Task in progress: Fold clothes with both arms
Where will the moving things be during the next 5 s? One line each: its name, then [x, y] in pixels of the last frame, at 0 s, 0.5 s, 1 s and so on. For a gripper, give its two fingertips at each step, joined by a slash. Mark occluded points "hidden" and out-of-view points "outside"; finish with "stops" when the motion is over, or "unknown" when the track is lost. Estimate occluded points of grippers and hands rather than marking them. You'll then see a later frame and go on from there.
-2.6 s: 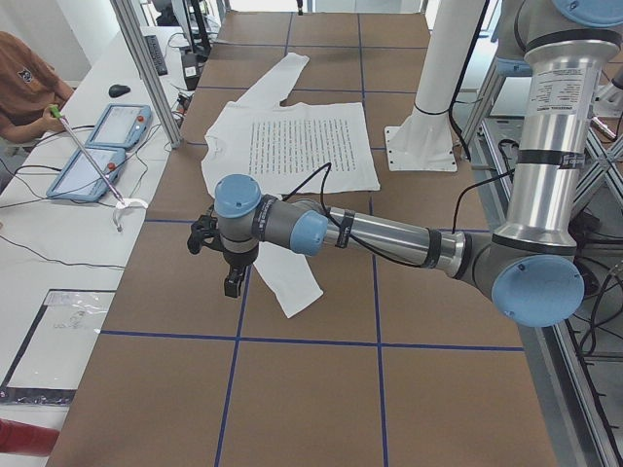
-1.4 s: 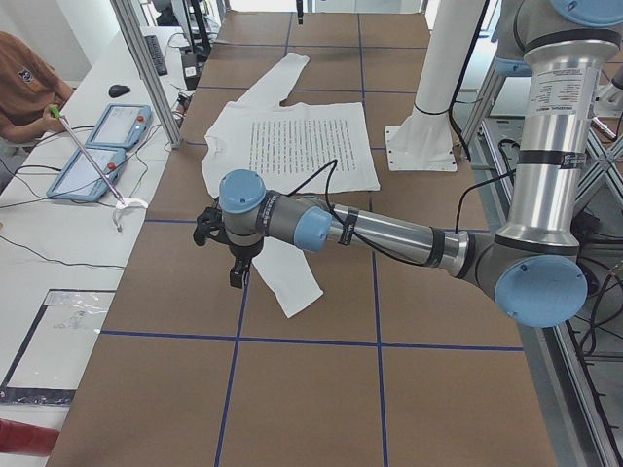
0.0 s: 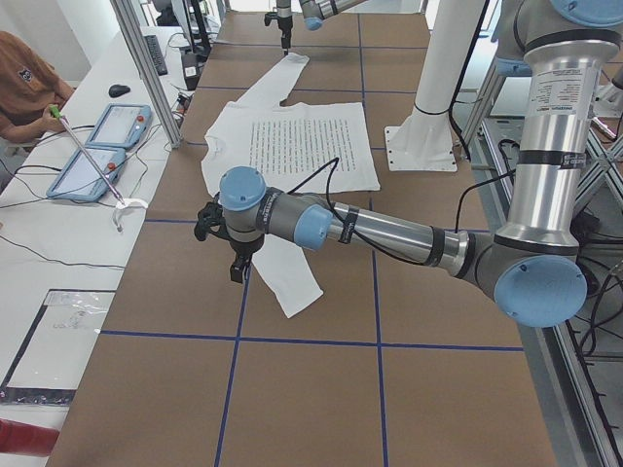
robot's right gripper: [288, 56]/[290, 49] [289, 56]/[291, 51] [290, 56]/[291, 53] [290, 56]/[291, 54] [291, 55]/[291, 55] [285, 53]/[286, 53] [273, 67]/[273, 67] [259, 95]/[259, 95] [260, 127]/[260, 127] [264, 144]/[265, 144] [264, 149]/[264, 149]

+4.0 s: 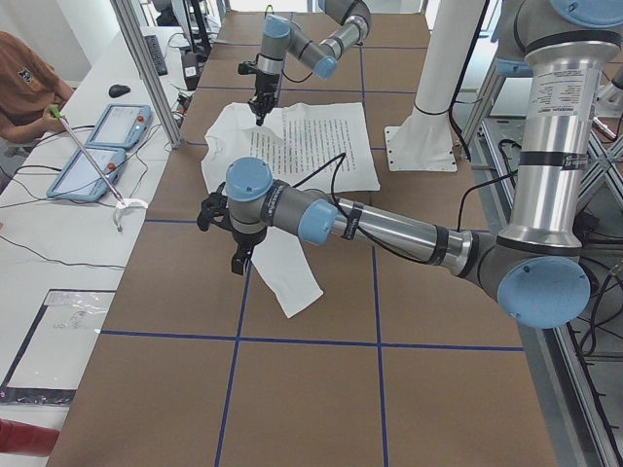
robot's left gripper: [243, 269]/[256, 239] [246, 268]/[259, 238] [246, 268]/[259, 238] [249, 272]/[262, 243] [256, 294]/[266, 264] [270, 316]/[277, 289] [283, 317]/[288, 294] [289, 318]/[294, 298] [292, 318]/[295, 303] [294, 310]/[294, 309] [281, 267]/[281, 266]
robot's right gripper: [259, 126]/[260, 126] [264, 144]/[265, 143] [264, 149]/[265, 149] [261, 152]/[270, 150] [254, 139]/[271, 137] [254, 113]/[270, 113] [256, 104]/[271, 104] [256, 105]/[271, 104] [256, 105]/[271, 104] [256, 104]/[271, 104] [255, 97]/[270, 97]

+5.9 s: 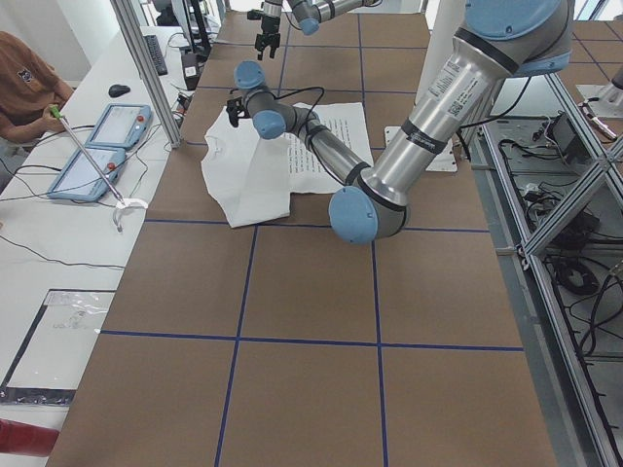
robot's left gripper: [270, 135]/[270, 134] [275, 97]/[275, 96] [288, 88]/[288, 87] [292, 92]/[292, 92] [293, 99]/[289, 85] [292, 115]/[289, 100] [295, 126]/[292, 111] [295, 128]/[293, 112] stops
robot's right gripper: [261, 61]/[272, 59] [265, 55]/[276, 53] [267, 54]/[278, 52] [268, 54]/[278, 52] [270, 55]/[280, 53] [301, 68]/[310, 65] [335, 91]/[344, 87] [352, 102]/[361, 97] [355, 104]/[363, 99] stops

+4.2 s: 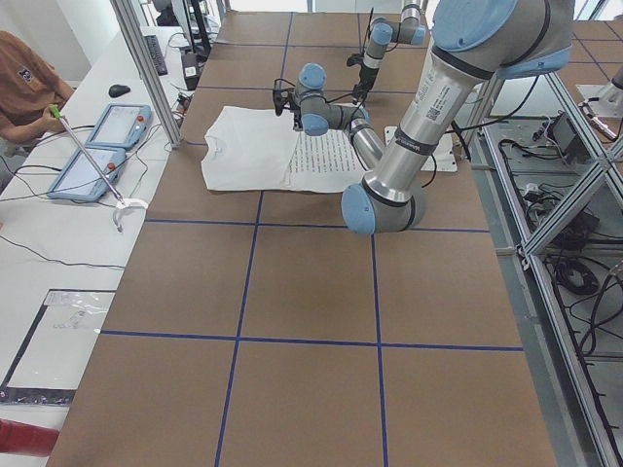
robot's left gripper: [295, 129]/[292, 113] [295, 130]/[293, 114] [297, 132]/[295, 115] [299, 132]/[297, 115] [299, 134]/[297, 118] [310, 142]/[307, 126] [345, 166]/[340, 151] [361, 188]/[355, 174] [373, 192]/[367, 179] [381, 194]/[375, 182] [385, 193]/[379, 184]
robot's right gripper: [355, 105]/[363, 100] [356, 106]/[363, 101] [356, 106]/[363, 102] [357, 107]/[362, 103] [359, 105]/[359, 105] [362, 103]/[362, 103] [372, 101]/[373, 101] stops

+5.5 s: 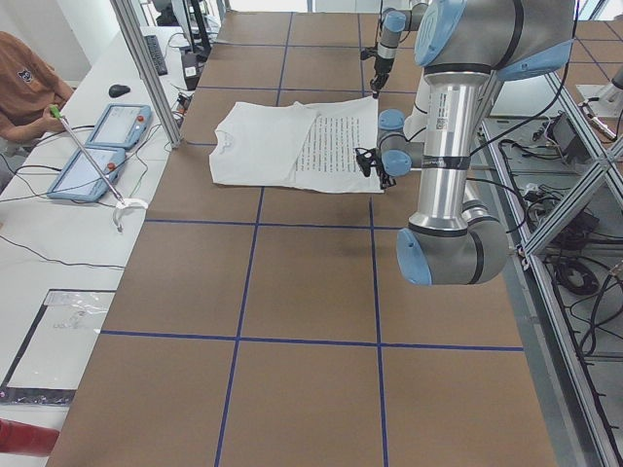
white long-sleeved shirt with printed text: [297, 146] [294, 146] [291, 146] [288, 146] [279, 146] [273, 145] [268, 145] stops
robot's left gripper: [382, 188]/[382, 188] [386, 176]/[386, 176] [390, 148]/[390, 148] [356, 134]/[355, 133] [299, 145]/[298, 145] [263, 153]/[263, 153] [241, 164]/[241, 163] [231, 173]/[231, 173] [229, 178]/[229, 177] [227, 180]/[227, 180] [220, 188]/[219, 179]
robot's right gripper: [375, 99]/[375, 99] [375, 98]/[375, 98] [373, 89]/[374, 89] [351, 77]/[352, 77] [305, 76]/[306, 76] [275, 78]/[276, 78] [256, 89]/[257, 89] [248, 98]/[249, 97] [246, 100]/[246, 100] [245, 101]/[246, 101] [238, 97]/[247, 93]

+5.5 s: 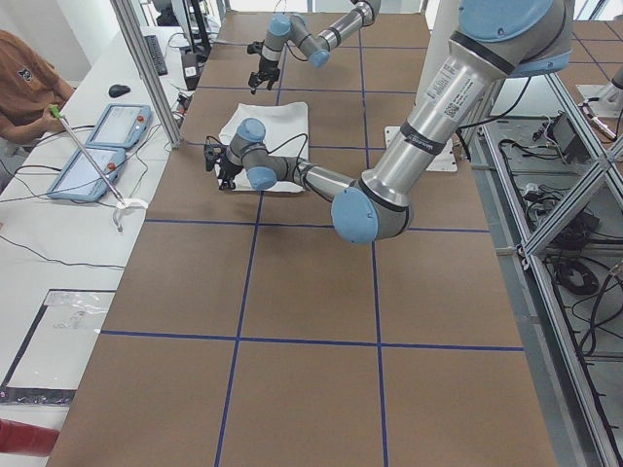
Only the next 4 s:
white long-sleeved shirt with printed text: [265, 148] [265, 148] [265, 148] [265, 148] [275, 145] [300, 140] [324, 134] [338, 131] [337, 132]
robot's left gripper: [222, 189]/[220, 179] [223, 190]/[222, 180] [223, 190]/[222, 180] [223, 190]/[222, 180] [224, 189]/[223, 179] [243, 178]/[242, 167] [261, 165]/[259, 155] [292, 166]/[288, 154] [328, 170]/[321, 157]
robot's right gripper: [255, 95]/[269, 90] [285, 100]/[300, 98] [294, 106]/[309, 103] [297, 107]/[307, 105] [309, 103]/[310, 103] [344, 104]/[344, 104] [386, 107]/[387, 106] [400, 107]/[404, 102] [359, 102]/[374, 96]

